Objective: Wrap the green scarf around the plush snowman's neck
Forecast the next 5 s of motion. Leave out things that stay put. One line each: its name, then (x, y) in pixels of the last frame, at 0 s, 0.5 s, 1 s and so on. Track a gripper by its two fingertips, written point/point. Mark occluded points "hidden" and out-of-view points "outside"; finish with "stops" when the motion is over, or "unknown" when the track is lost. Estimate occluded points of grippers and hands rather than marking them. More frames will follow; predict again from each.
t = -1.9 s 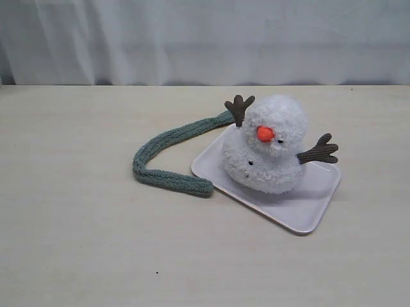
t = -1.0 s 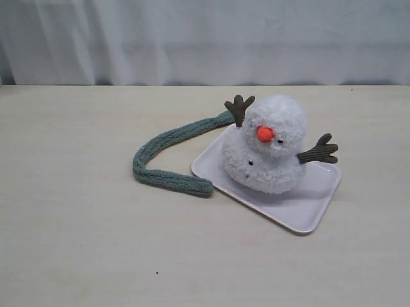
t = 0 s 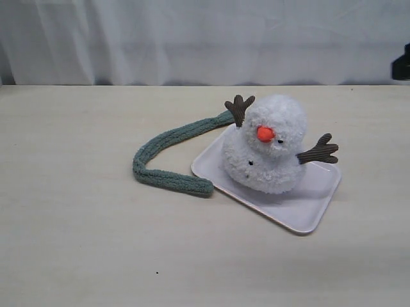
green knitted scarf: (174, 153) (174, 153) (174, 153) (174, 153) (174, 153) (175, 154) (183, 157) (184, 116) (241, 90) (278, 78) (260, 84)
robot's right gripper: (400, 70)/outside (222, 141)/(257, 113) (148, 201)/(174, 168) (139, 199)/(160, 169) (157, 195)/(176, 169) (158, 190)/(172, 167) (179, 184)/(180, 182) (170, 90)/(172, 87) outside (289, 19)/(292, 15) outside

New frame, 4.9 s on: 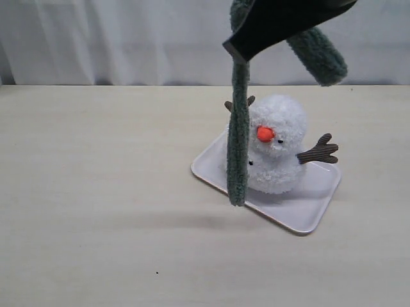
green knitted scarf: (266, 86) (243, 79) (250, 82) (259, 86) (274, 97) (279, 118) (281, 127) (281, 127) (278, 129) (268, 136) (260, 138)
robot's right gripper: (264, 7)/(267, 3) (248, 18)/(251, 14) (302, 13)/(305, 9) (280, 11)/(283, 8) (330, 43)/(334, 41) (323, 115)/(326, 113) (313, 146)/(315, 144) (322, 135)/(325, 134) (323, 133)/(326, 132) (292, 165)/(295, 164) (283, 180)/(314, 172)

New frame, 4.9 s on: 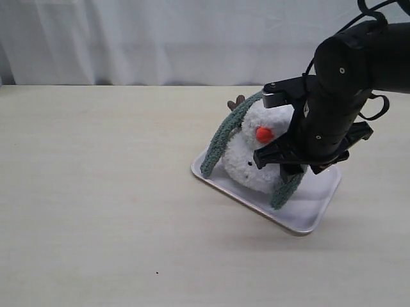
green knitted scarf: (259, 138) (261, 139) (263, 140) (264, 142) (264, 144) stops
robot's right gripper: (282, 178)/(311, 170) (289, 163)/(320, 153) (317, 97)/(319, 96) (294, 85)/(296, 85) (285, 109)/(287, 108) (284, 121)/(286, 120) (288, 116)/(290, 116) (316, 151)/(341, 148) (302, 200)/(334, 197) (293, 196)/(309, 194) (290, 200)/(292, 200)

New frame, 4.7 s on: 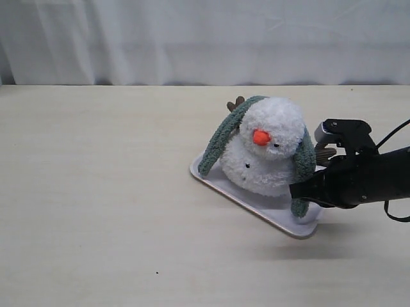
green knitted scarf: (264, 145) (262, 147) (260, 149) (259, 149) (261, 147) (263, 146) (263, 146) (263, 146) (263, 146) (256, 144) (238, 137)
white plush snowman: (267, 148) (267, 148) (266, 149) (266, 149) (267, 148) (267, 148) (267, 148) (267, 148) (267, 148) (260, 145) (241, 139)
white rectangular tray: (266, 177) (266, 177) (266, 177) (266, 177) (266, 177) (266, 177) (266, 177) (266, 177) (266, 177) (259, 175) (241, 170)
robot's right gripper: (301, 195)/(304, 195) (282, 196)/(284, 196) (277, 199)/(279, 199) (274, 208)/(277, 209) (266, 200)/(291, 200) (280, 177)/(308, 176) (306, 166)/(338, 163) (370, 164)/(373, 165) (355, 204)/(357, 205) (332, 171)/(334, 171) (317, 139)/(319, 139)

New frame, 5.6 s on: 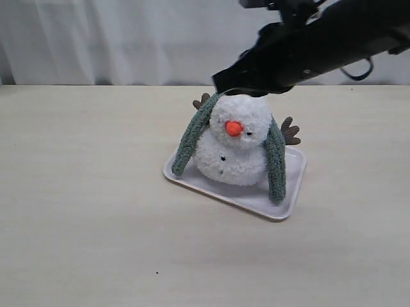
green knitted scarf: (234, 136) (234, 136) (234, 134) (233, 133) (231, 131) (230, 130) (229, 130) (229, 130) (227, 130) (212, 135) (220, 137)
white plush snowman: (237, 138) (237, 138) (236, 136) (235, 135) (233, 131) (233, 129) (233, 127) (233, 127) (231, 127) (217, 134) (227, 139)
white rectangular tray: (237, 169) (237, 169) (237, 169) (237, 169) (236, 166) (236, 162) (236, 159) (236, 159) (234, 159) (217, 165) (222, 169)
robot's right gripper: (232, 88)/(234, 88) (191, 145)/(195, 142) (182, 137)/(208, 131) (171, 140)/(196, 136) (172, 153)/(196, 146) (194, 219)/(212, 202) (227, 220)/(241, 202) (237, 216)/(250, 198) (238, 212)/(251, 196) (242, 214)/(244, 210) (265, 215)/(265, 210)

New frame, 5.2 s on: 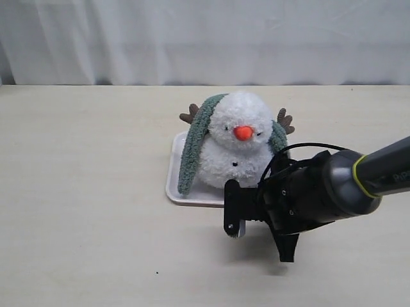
green knitted scarf: (229, 138) (224, 133) (223, 129) stops
white plush snowman: (238, 141) (232, 136) (230, 132) stops
robot's right gripper: (280, 211)/(280, 206) (269, 199)/(270, 189) (266, 218)/(274, 195) (199, 203)/(230, 186) (131, 168)/(169, 156) (133, 180)/(167, 172) (139, 150)/(156, 127) (142, 167)/(184, 154) (146, 181)/(185, 176) (157, 178)/(191, 175) (163, 176)/(185, 173)

